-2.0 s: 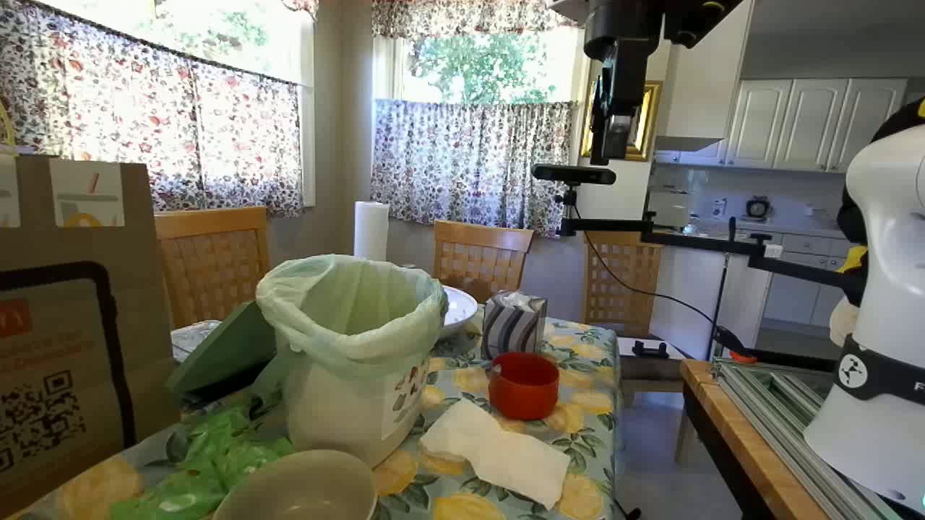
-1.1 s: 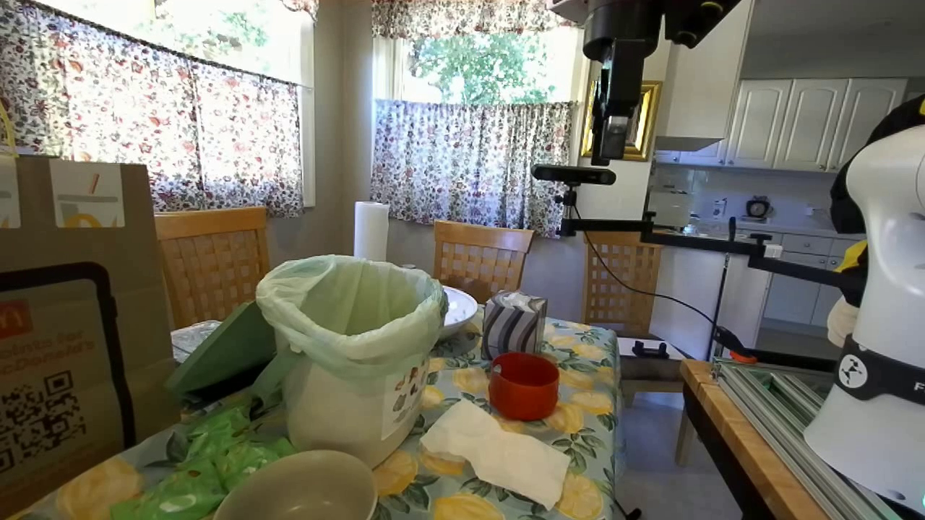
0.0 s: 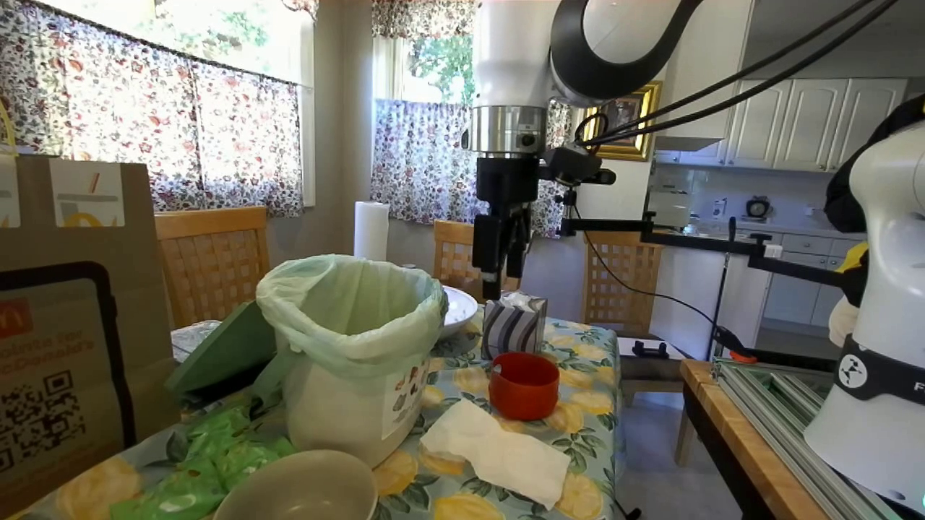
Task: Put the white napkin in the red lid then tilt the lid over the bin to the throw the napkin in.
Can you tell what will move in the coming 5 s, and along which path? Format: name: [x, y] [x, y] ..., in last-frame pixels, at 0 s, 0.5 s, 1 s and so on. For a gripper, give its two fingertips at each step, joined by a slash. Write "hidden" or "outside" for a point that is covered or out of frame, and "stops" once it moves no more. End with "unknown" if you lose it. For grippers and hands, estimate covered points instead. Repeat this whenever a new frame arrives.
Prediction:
gripper: [512, 276]/[492, 298] [516, 265]/[496, 283] [514, 309]/[499, 336] [513, 359]/[495, 397] [486, 378]/[465, 416] [478, 400]/[456, 441] [467, 408]/[445, 447] [462, 419]/[447, 446] [475, 421]/[444, 463] [479, 423]/[447, 469] [500, 436]/[469, 489]

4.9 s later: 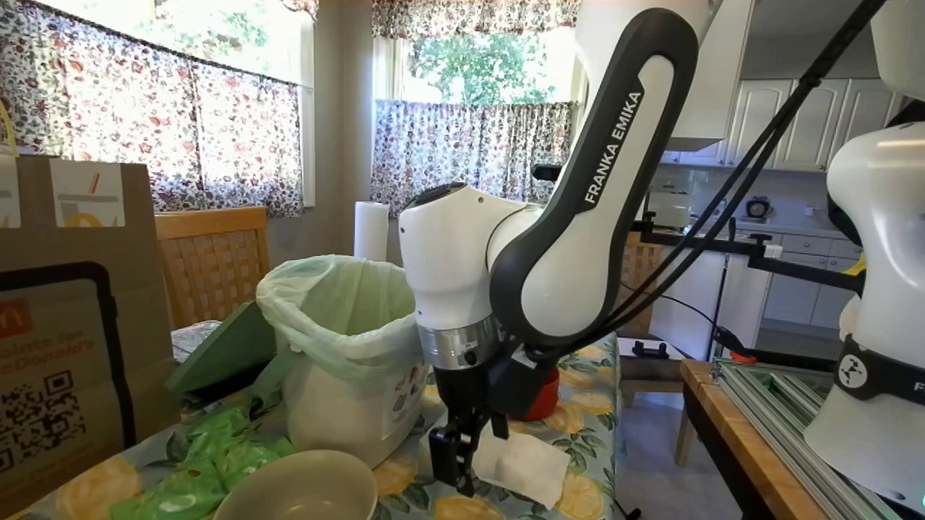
white napkin: [497, 454] [497, 454] [498, 454] [501, 456] [520, 442] [555, 389] [567, 349] [548, 343] [539, 365] [537, 375] [537, 376]
gripper: [498, 435]/[467, 488] [496, 434]/[464, 484] [494, 441]/[470, 477] [488, 458]/[483, 466] [509, 430]/[509, 431] [546, 374]/[545, 374] [560, 332]/[560, 332] [541, 327]/[541, 327] [526, 353]/[526, 354] [533, 363]/[533, 364] [522, 367]/[522, 367]

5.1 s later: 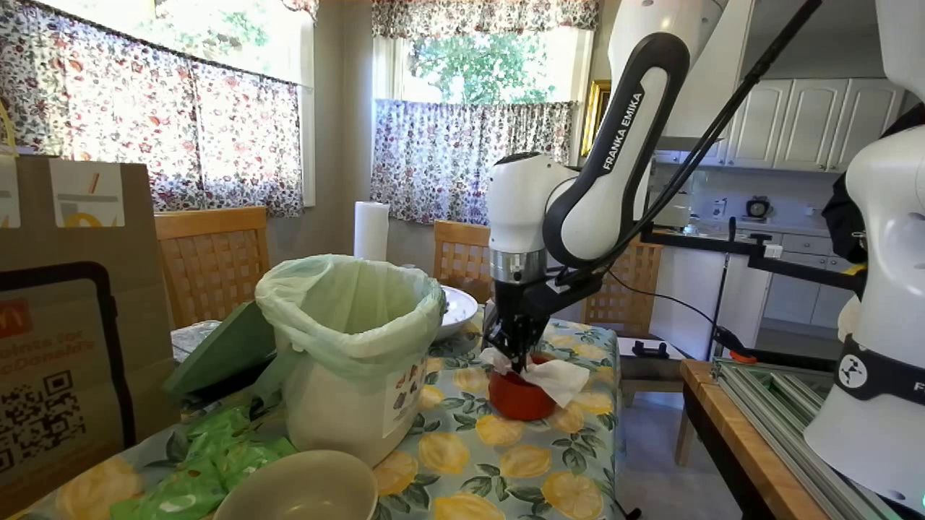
gripper: [518, 369]/[518, 369] [516, 384]/[516, 384] [524, 380]/[511, 389] [529, 362]/[497, 386] [525, 354]/[491, 380] [520, 364]/[486, 392] [525, 371]/[493, 400] [519, 388]/[502, 404] [509, 397]/[508, 398] stops

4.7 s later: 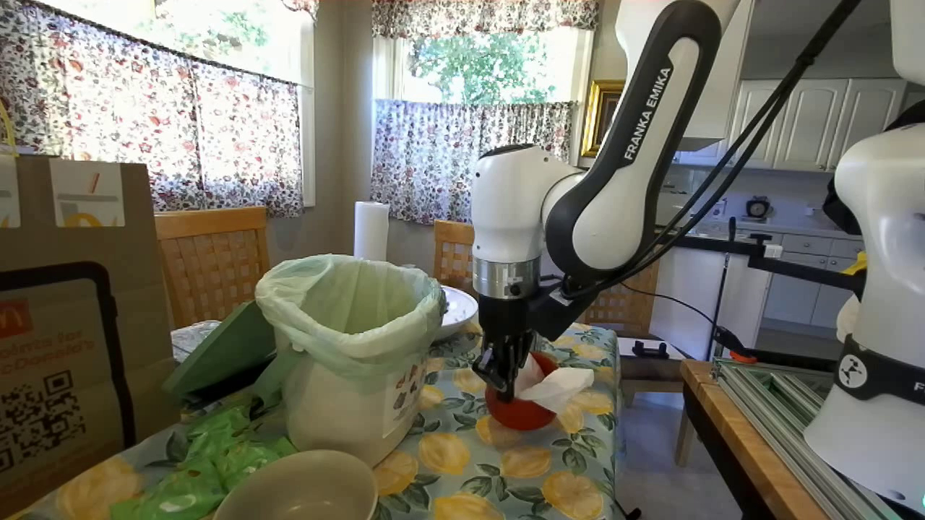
white napkin: [545, 386] [558, 362] [571, 329] [624, 476] [613, 493] [625, 493] stops
red lid: [522, 390] [535, 376] [549, 354] [579, 481] [586, 488] stops
gripper: [505, 398]/[504, 399] [518, 399]/[518, 401] [547, 362]/[547, 363] [590, 289]/[590, 289] [588, 286]/[590, 291] [562, 309]/[565, 333] [542, 355]/[544, 400] [551, 369]/[558, 416] [547, 376]/[566, 424] stops

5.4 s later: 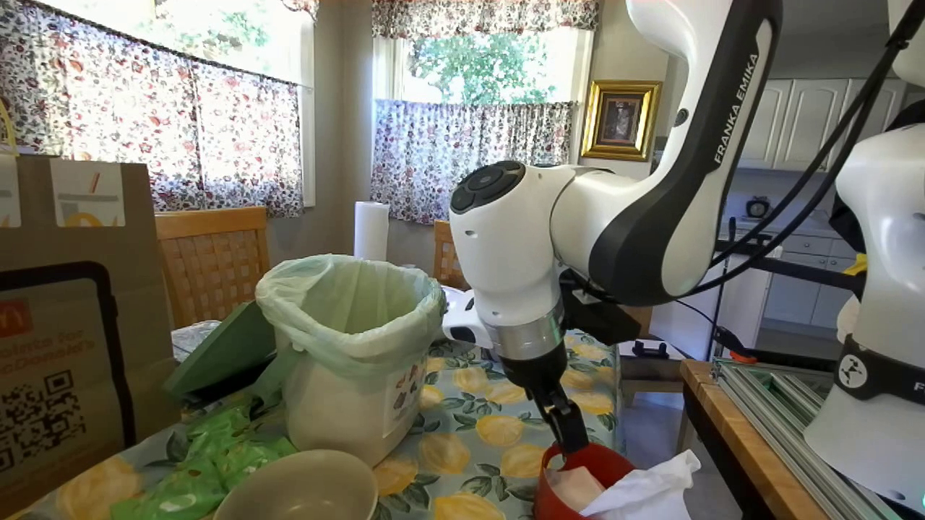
white napkin: [626, 493] [607, 478] [582, 459] [567, 435] [574, 394] [540, 324] [517, 269] [517, 261] [502, 205] [488, 150] [471, 140]
red lid: [588, 490] [580, 486] [560, 467] [547, 426] [551, 381] [528, 316] [514, 266] [511, 256] [499, 202] [488, 148] [473, 135]
gripper: [533, 396]/[566, 447] [527, 420]/[547, 451] [535, 433]/[537, 436] [533, 383]/[534, 386] [545, 343]/[545, 345] [538, 288]/[538, 290] [534, 247]/[533, 249] [533, 244]/[532, 245] [532, 240]/[530, 242] [514, 149]/[512, 149] [489, 118]/[487, 118]

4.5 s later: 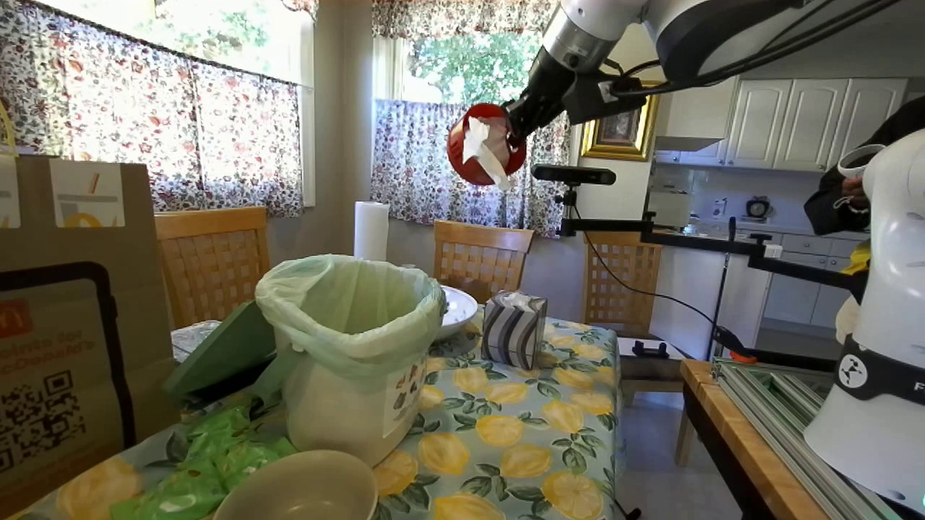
white napkin: [487, 146] [470, 139] [452, 133] [431, 152] [403, 169] [383, 180] [374, 183] [370, 186] [366, 200] [362, 214] [359, 259]
red lid: [487, 144] [472, 134] [457, 124] [438, 141] [411, 153] [394, 157] [383, 151] [374, 143] [370, 135] [366, 128] [365, 128]
gripper: [513, 144]/[511, 144] [488, 119]/[486, 119] [485, 124]/[483, 124] [468, 140]/[465, 141] [440, 147]/[438, 148] [423, 149]/[421, 150] [416, 142]/[414, 143] [409, 132]/[407, 133] [402, 123]/[400, 124] [399, 120]/[396, 121] [407, 113]/[404, 113]

